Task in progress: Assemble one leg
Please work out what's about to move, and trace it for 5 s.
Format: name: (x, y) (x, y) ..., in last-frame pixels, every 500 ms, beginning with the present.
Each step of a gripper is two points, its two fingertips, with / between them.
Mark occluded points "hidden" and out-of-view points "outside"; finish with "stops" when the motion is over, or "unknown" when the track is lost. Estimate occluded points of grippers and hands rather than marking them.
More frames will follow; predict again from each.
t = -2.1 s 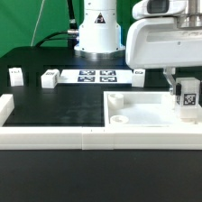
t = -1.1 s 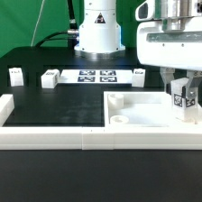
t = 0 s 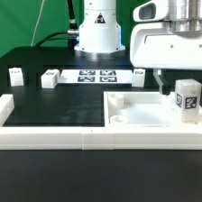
gripper: (166, 96)/outside (169, 96)/outside (177, 96)/(198, 95) (179, 96)/(196, 96) (179, 96)/(196, 98) (180, 95)/(191, 98) (179, 94)/(197, 100) (172, 93)/outside (172, 93)/outside (177, 94)/outside (181, 94)/(199, 95)

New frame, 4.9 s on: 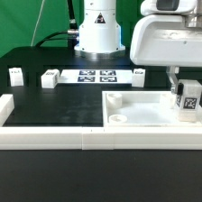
white table leg with tags: (188, 101) (187, 102) (186, 102) (186, 102) (187, 102) (187, 102) (188, 102) (187, 102) (186, 102) (185, 102) (184, 102)
gripper: (182, 94)/(199, 94) (177, 94)/(194, 96) (178, 93)/(189, 96) (177, 92)/(190, 97) (169, 91)/outside (172, 93)/outside (176, 93)/outside (181, 93)/(199, 94) (178, 93)/(194, 95) (178, 91)/(188, 95) (181, 92)/(183, 96)

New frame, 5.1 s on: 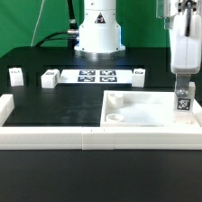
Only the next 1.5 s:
gripper: (183, 92)/(182, 95) (182, 92)/(179, 96) (183, 91)/(179, 98) (183, 90)/(178, 98)

